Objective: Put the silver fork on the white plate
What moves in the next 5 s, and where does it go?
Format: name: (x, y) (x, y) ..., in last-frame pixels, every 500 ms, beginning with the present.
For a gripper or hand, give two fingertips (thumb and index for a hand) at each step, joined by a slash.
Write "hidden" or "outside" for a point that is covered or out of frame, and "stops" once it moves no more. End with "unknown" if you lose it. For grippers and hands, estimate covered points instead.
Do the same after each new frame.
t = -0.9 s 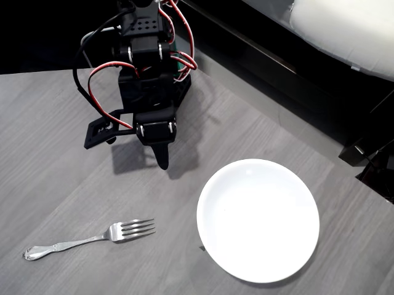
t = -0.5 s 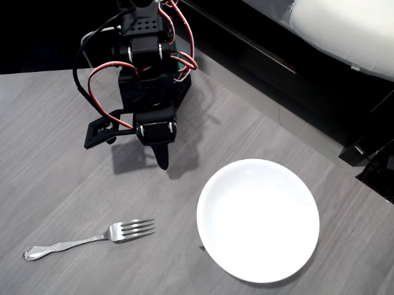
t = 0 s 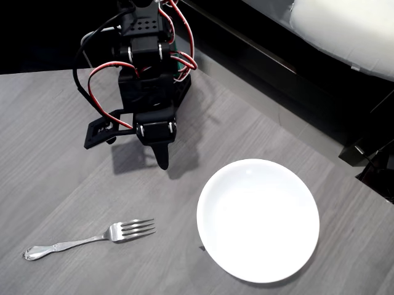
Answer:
gripper: (163, 166)/(163, 166) (163, 166)/(163, 166) (163, 166)/(163, 166) (163, 166)/(163, 166) (165, 168)/(165, 168) (99, 200)/(99, 200) (97, 212)/(98, 230) (117, 224)/(119, 243) (120, 225)/(123, 243) (120, 227)/(122, 246) (120, 228)/(121, 235)

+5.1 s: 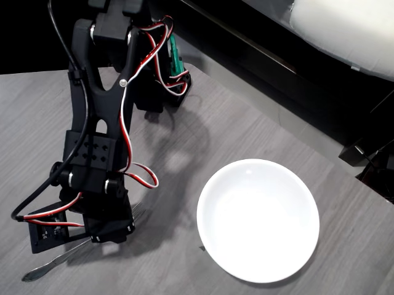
silver fork: (84, 243) (85, 245) (89, 238) (90, 237) (90, 237) (89, 235) (89, 237) (126, 231) (203, 219) (224, 235) (233, 238)
human hand: outside outside (87, 249)/(70, 259) (30, 136)/(17, 143) (22, 96)/(9, 100) (9, 77)/(1, 83) (15, 76)/(4, 82) (9, 58)/(1, 63) (3, 34)/(0, 38) outside outside
gripper: (120, 228)/(121, 233) (118, 229)/(121, 255) (107, 224)/(110, 269) (118, 220)/(124, 254) (114, 219)/(118, 249) (118, 221)/(121, 236) (117, 222)/(118, 232) (135, 216)/(138, 226) (227, 185)/(234, 192) (244, 216)/(251, 224) (253, 212)/(275, 233)

